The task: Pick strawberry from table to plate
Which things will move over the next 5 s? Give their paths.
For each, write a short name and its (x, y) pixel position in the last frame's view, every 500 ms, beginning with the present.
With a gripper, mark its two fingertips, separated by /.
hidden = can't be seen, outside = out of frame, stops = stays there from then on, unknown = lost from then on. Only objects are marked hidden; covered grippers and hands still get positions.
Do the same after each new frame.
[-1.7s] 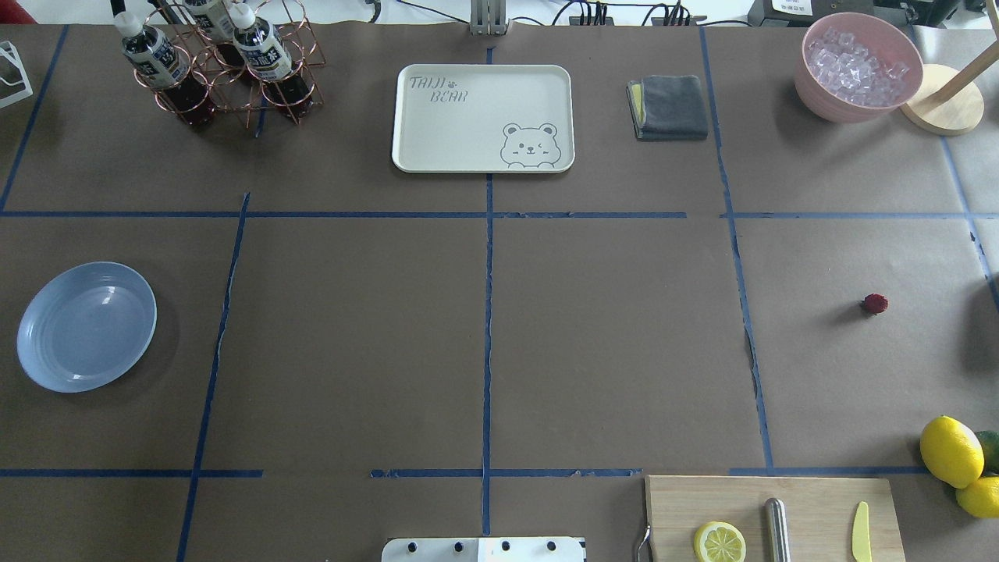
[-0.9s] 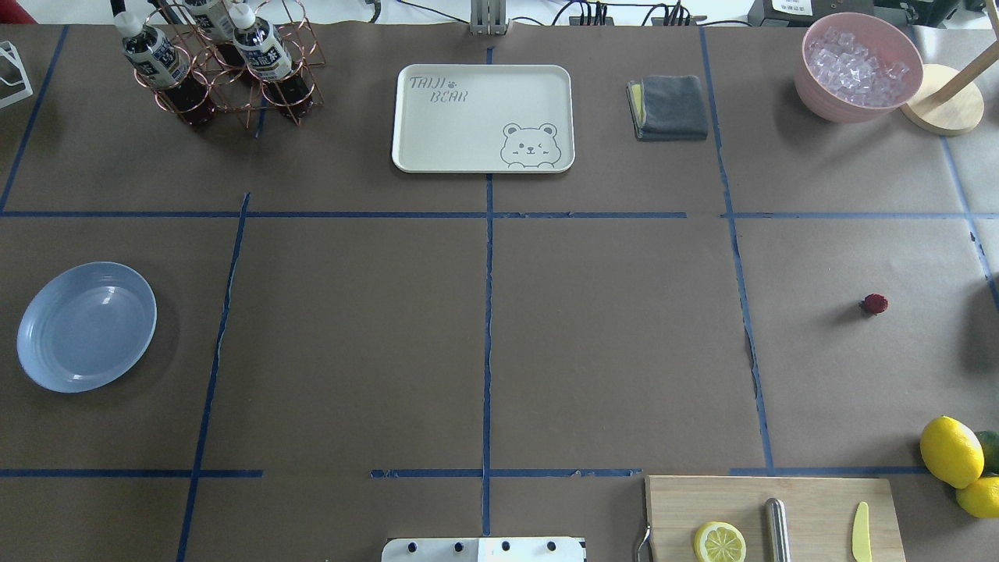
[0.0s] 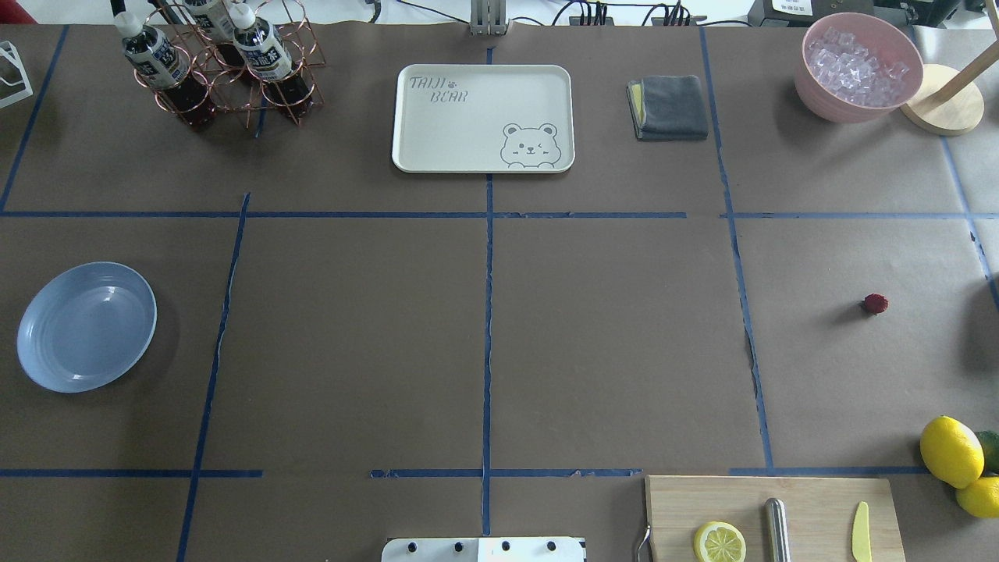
blue plate: (87, 326) (87, 326) (87, 326) (89, 327) (108, 323) (165, 304) (294, 311) (434, 323) (495, 329) stops
robot's left gripper: outside outside outside/(23, 279) (16, 299)/(50, 307) (38, 311)/(47, 313) (95, 293)/(97, 294) (254, 241)/(256, 242) (418, 301)/(421, 302) (433, 322)/(436, 322) (418, 312)/(441, 317) (275, 229)/(328, 245)

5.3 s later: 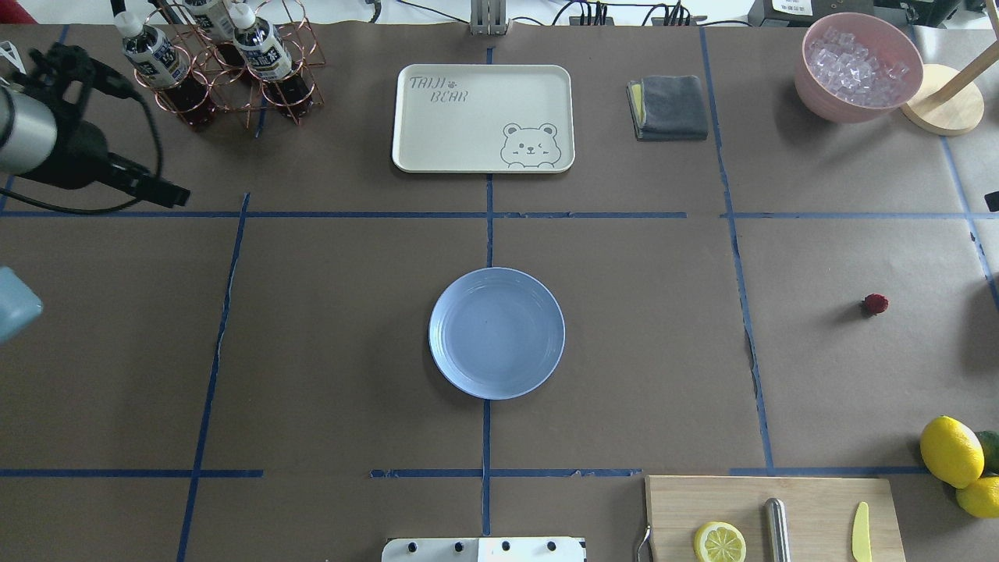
red strawberry: (874, 304) (874, 304) (874, 304) (874, 304) (874, 304) (874, 304) (859, 294) (844, 284) hidden hidden hidden
robot's left gripper: (113, 170)/(166, 199) outside outside outside outside outside outside outside outside stops
robot's right gripper: (982, 205)/outside (879, 235)/(935, 223) (857, 292)/(913, 278) (871, 330)/(922, 314) (857, 320)/(905, 304) (853, 314)/(893, 301) (855, 306)/(875, 300) (775, 262)/(793, 258) (595, 265)/(616, 264) (492, 308)/(513, 307) (487, 328)/(508, 326)

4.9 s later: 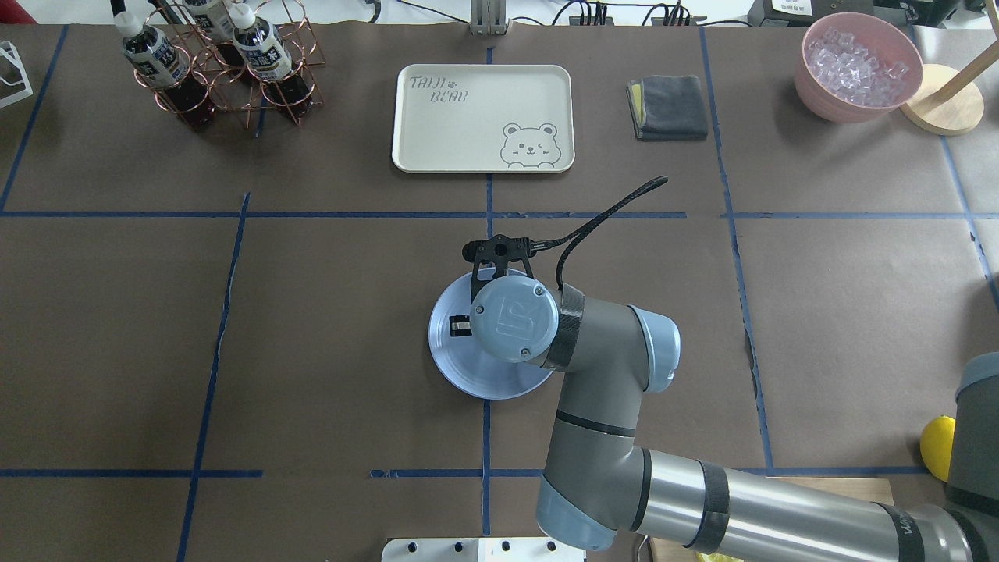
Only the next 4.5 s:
robot's right gripper: (487, 326)/(508, 324) (485, 329)/(507, 327) (482, 296)/(542, 292) (616, 220)/(675, 210) (870, 204)/(921, 178) outside outside stops

